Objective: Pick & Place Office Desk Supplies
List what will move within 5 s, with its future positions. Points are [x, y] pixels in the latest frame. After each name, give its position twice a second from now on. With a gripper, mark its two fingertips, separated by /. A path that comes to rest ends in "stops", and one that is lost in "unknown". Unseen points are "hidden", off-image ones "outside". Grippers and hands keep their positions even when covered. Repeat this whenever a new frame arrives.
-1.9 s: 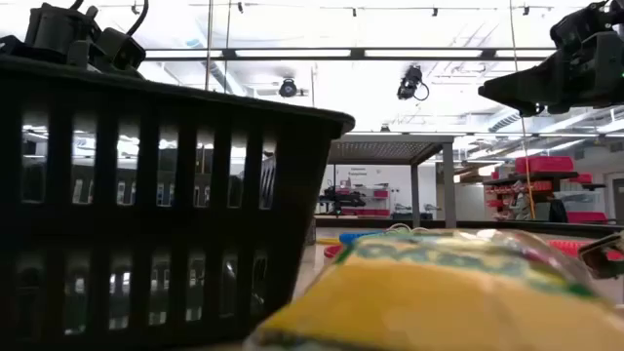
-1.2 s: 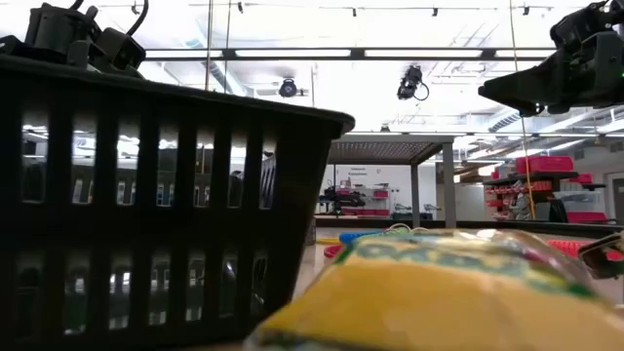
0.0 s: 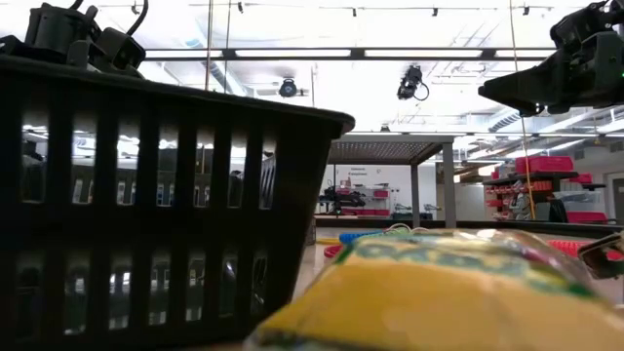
red ribbed hair roller: [585, 251] [585, 251] [585, 251] [585, 251] [585, 251] [585, 251] [585, 251] [585, 251] [585, 251] [585, 251] [579, 236]
robot's left gripper: [191, 103]/[189, 102] [191, 103]/[189, 102] [191, 103]/[189, 101] [192, 98]/[190, 96] [196, 96]/[195, 94] [199, 109]/[194, 98] [202, 145]/[198, 135] stops
robot's right gripper: [484, 85]/[478, 89] [484, 85]/[478, 89] [486, 73]/[480, 83] [482, 62]/[478, 73] [481, 87]/[477, 96] [484, 131]/[479, 143] [522, 131]/[510, 138] [617, 123]/[592, 140] [598, 211]/[578, 214] [592, 259]/[570, 252] [574, 251]/[573, 251]

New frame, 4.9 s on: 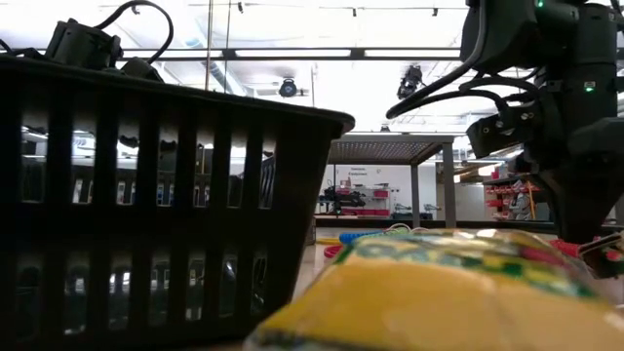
red ribbed hair roller: [585, 251] [554, 175] hidden hidden hidden hidden hidden hidden hidden hidden hidden
robot's right gripper: [578, 256]/[576, 256] [552, 172]/[550, 172] outside outside outside outside outside outside outside outside outside

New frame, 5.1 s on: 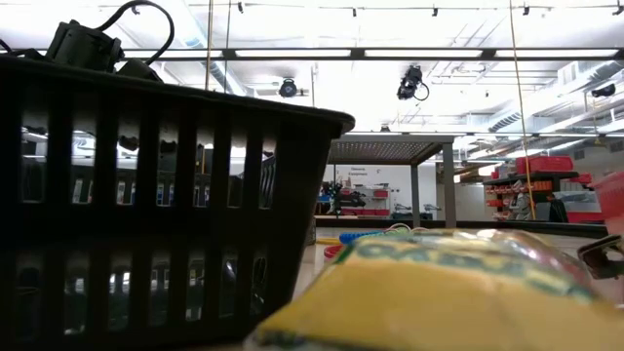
robot's left gripper: [202, 147]/[194, 139] [202, 147]/[194, 139] [202, 147]/[194, 139] [202, 147]/[194, 139] [202, 147]/[194, 139] [202, 147]/[194, 139] [206, 132]/[199, 124] stops
robot's right gripper: outside outside outside outside outside [587, 139]/[561, 156] [435, 162]/[428, 160] [445, 218]/[432, 216] [447, 251]/[432, 245] [444, 252]/[442, 251] [463, 192]/[463, 191]

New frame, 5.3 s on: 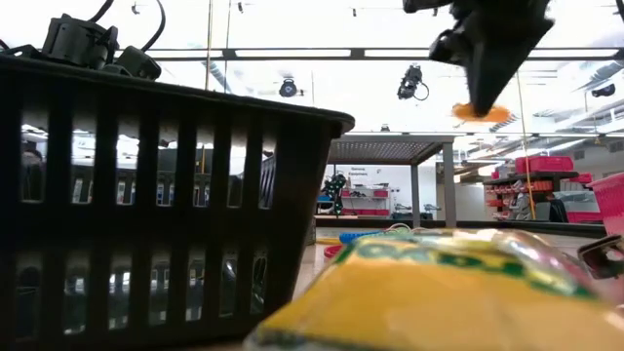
light orange hair roller: [481, 113] [612, 106] hidden hidden hidden hidden hidden hidden hidden hidden hidden
robot's right gripper: [484, 114]/[484, 114] outside outside outside [548, 84]/[523, 118] [462, 232]/[437, 231] [494, 276]/[455, 266] [479, 278]/[475, 276] [455, 216]/[453, 216] [592, 78]/[590, 79] outside

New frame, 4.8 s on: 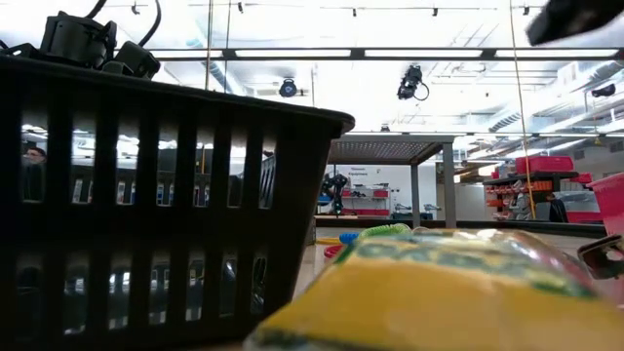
green ribbed hair roller: [385, 233] [385, 233] [385, 233] [385, 233] [386, 235] [388, 237] [386, 236] [405, 186] hidden hidden hidden
robot's right gripper: outside outside outside [429, 121]/[417, 120] [407, 227]/[389, 218] [409, 256]/[388, 244] [395, 251]/[393, 250] [403, 195]/[402, 195] [572, 85]/[572, 85] outside outside

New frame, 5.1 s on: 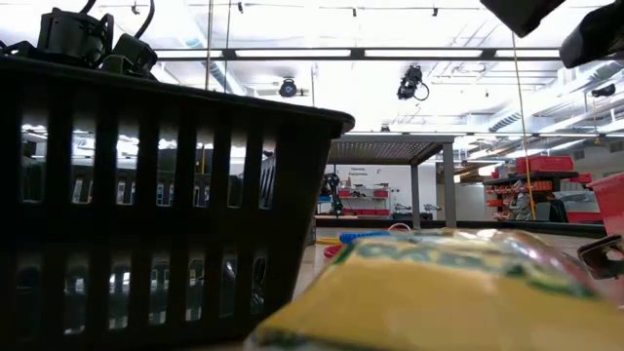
robot's right gripper: outside outside [539, 164]/[511, 159] [438, 180]/[421, 179] [477, 261]/[454, 256] [475, 255]/[472, 254] [510, 132]/[509, 132] outside outside [610, 120]/[579, 129] [383, 162]/[377, 159]

